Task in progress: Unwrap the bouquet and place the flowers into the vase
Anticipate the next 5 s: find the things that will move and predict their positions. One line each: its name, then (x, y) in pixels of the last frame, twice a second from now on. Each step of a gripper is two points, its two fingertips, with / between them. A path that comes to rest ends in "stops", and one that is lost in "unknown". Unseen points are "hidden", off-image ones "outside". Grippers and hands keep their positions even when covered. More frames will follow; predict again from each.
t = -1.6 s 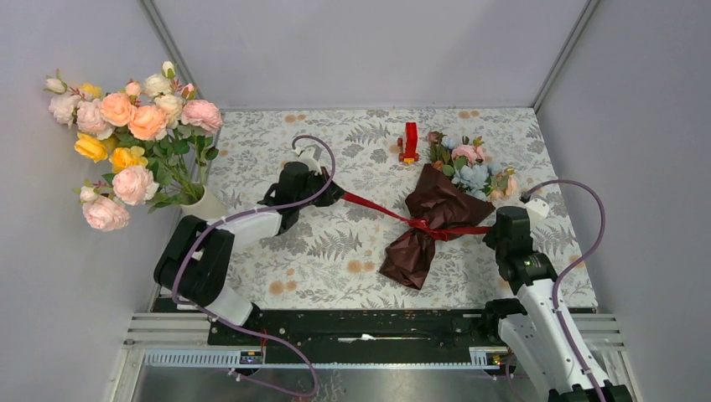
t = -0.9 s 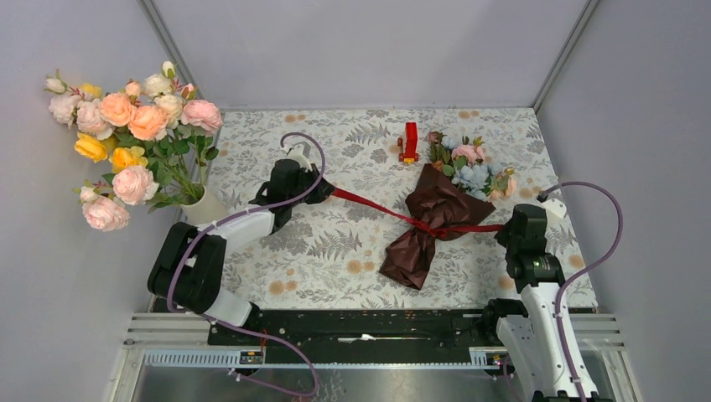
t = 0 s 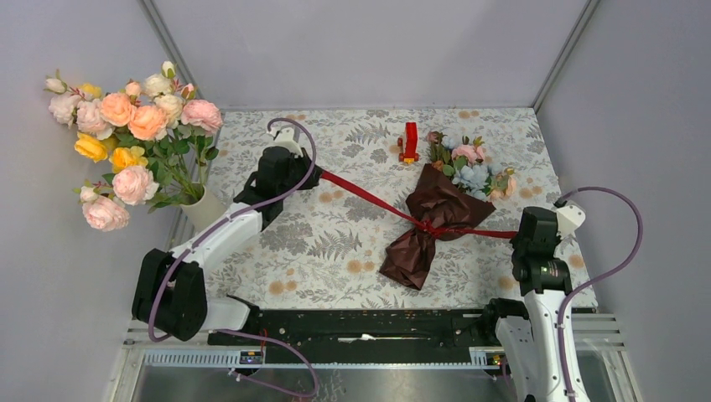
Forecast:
robot's left gripper: (320, 169)/(321, 169) (312, 160)/(312, 160) (298, 161)/(298, 161) (287, 159)/(288, 159) (285, 163)/(313, 162) (302, 183)/(330, 192) (293, 198)/(321, 207) stops
robot's right gripper: (531, 237)/(531, 237) (545, 240)/(545, 240) (554, 242)/(554, 242) (559, 243)/(559, 243) (524, 221)/(553, 243) (464, 227)/(478, 233) (426, 244)/(433, 244) (426, 238)/(432, 237) (426, 235)/(433, 234) stops

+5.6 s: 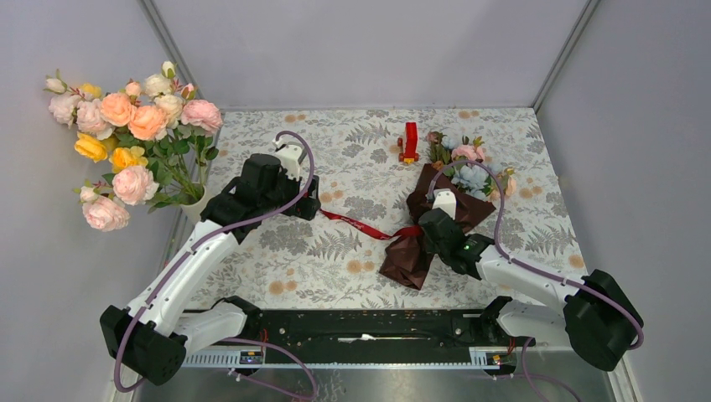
red ribbon: (411, 232) (410, 233) (411, 236) (413, 240) (413, 240) (413, 240) (413, 240) (414, 239) (415, 238) (422, 238) (429, 238)
robot's left gripper: (290, 194)/(319, 204) (290, 194)/(319, 204) (290, 194)/(319, 204) (290, 195)/(319, 204) (290, 194)/(319, 204) (290, 195)/(319, 204) (290, 194)/(319, 204) (290, 195)/(319, 204) (290, 194)/(319, 204) (294, 197)/(322, 204) (370, 205)/(391, 217)
robot's right gripper: (433, 235)/(433, 235) (438, 230)/(438, 230) (447, 234)/(448, 234) (449, 234)/(459, 236) (443, 242)/(454, 242) (435, 241)/(446, 240) (441, 237)/(449, 236) (446, 239)/(446, 239) (451, 233)/(451, 233) (457, 236)/(457, 236) (456, 241)/(456, 241)

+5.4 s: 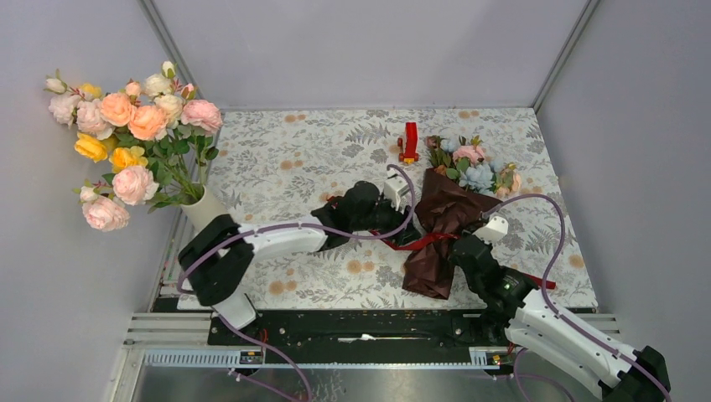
red ribbon: (434, 238) (434, 238) (434, 238) (434, 238) (434, 238) (432, 233) (428, 227) stops
robot's left gripper: (409, 223)/(422, 235) (438, 228)/(446, 238) (436, 230)/(444, 239) (436, 231)/(441, 236) (437, 232)/(437, 232) (426, 225)/(426, 225) (412, 215)/(413, 215) stops
robot's right gripper: (456, 241)/(456, 241) (456, 241)/(456, 241) (456, 241)/(456, 241) (456, 242)/(456, 242) (456, 244)/(456, 244) (461, 239)/(461, 239) (463, 239)/(463, 239) (453, 238)/(460, 240) (444, 237)/(457, 241) stops

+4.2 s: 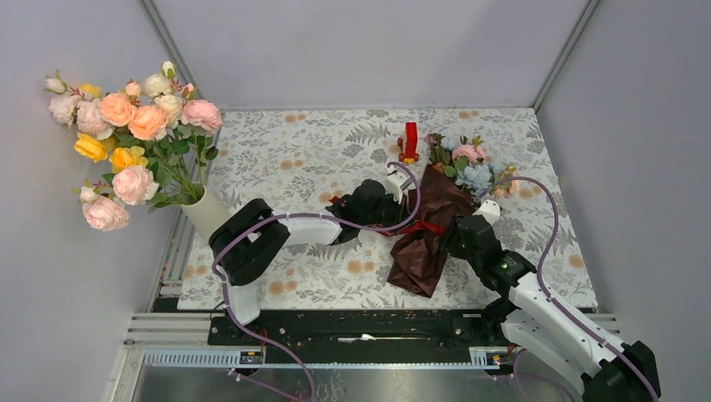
robot's left gripper: (414, 219)/(414, 219) (414, 219)/(414, 219) (414, 219)/(414, 219) (408, 217)/(409, 217) (397, 210)/(399, 210) (387, 201)/(402, 210) (400, 202)/(413, 215) (401, 208)/(412, 217) (397, 211)/(411, 220) (400, 216)/(406, 219) (400, 218)/(400, 218)
robot's right gripper: (442, 236)/(456, 239) (444, 233)/(450, 235) (447, 236)/(451, 237) (454, 237)/(454, 237) (458, 237)/(458, 237) (450, 234)/(464, 239) (449, 234)/(464, 239) (448, 236)/(464, 241) (442, 233)/(462, 238) (434, 232)/(447, 234) (445, 228)/(445, 228)

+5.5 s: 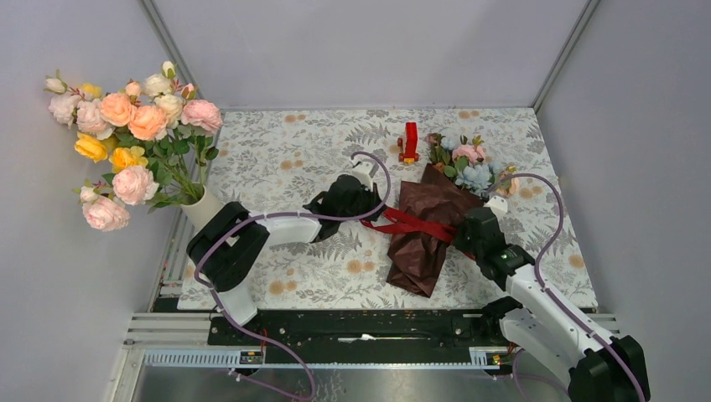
red ribbon: (417, 225) (415, 227) (414, 228) (415, 228) (416, 229) (416, 229) (416, 229) (417, 227) (412, 224) (406, 224) (402, 224)
robot's left gripper: (386, 206)/(386, 206) (376, 199)/(376, 199) (361, 199)/(379, 202) (383, 197)/(399, 213) (387, 204)/(399, 222) (391, 204)/(400, 220) (403, 211)/(405, 216) (397, 208)/(397, 209) (359, 191)/(359, 191) (339, 199)/(340, 199) (342, 202)/(342, 202)
robot's right gripper: (457, 233)/(457, 233) (464, 238)/(464, 238) (457, 242)/(457, 242) (455, 240)/(455, 240) (455, 240)/(455, 240) (455, 240)/(455, 240) (455, 239)/(455, 239) (459, 240)/(459, 240) (465, 242)/(465, 242) (470, 244)/(471, 245) (452, 222)/(472, 230)

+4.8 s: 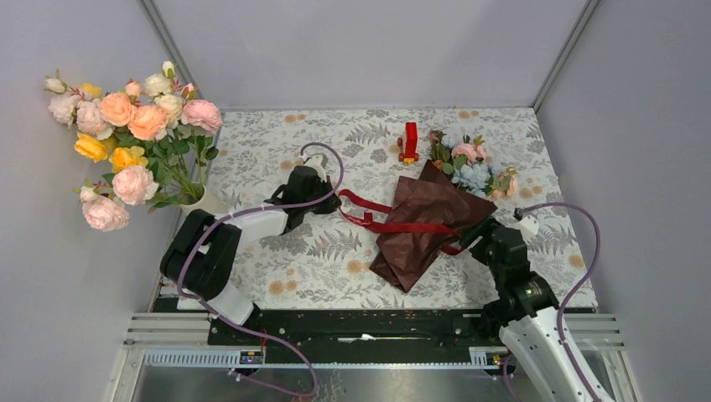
robot's left gripper: (340, 201)/(340, 201) (343, 208)/(344, 208) (342, 207)/(343, 207) (343, 206)/(343, 206) (343, 206)/(344, 206) (343, 205)/(343, 205) (341, 199)/(341, 199) (332, 190)/(332, 190) (328, 183)/(329, 183) (319, 182)/(319, 182) (308, 188)/(329, 179)
robot's right gripper: (463, 230)/(481, 242) (397, 229)/(417, 222) (373, 230)/(392, 217) (380, 228)/(389, 223) (383, 226)/(387, 223) (399, 223)/(399, 223) (454, 222)/(454, 222) (493, 232)/(493, 232) (524, 240)/(524, 240) (540, 251)/(540, 251) (531, 238)/(554, 266)

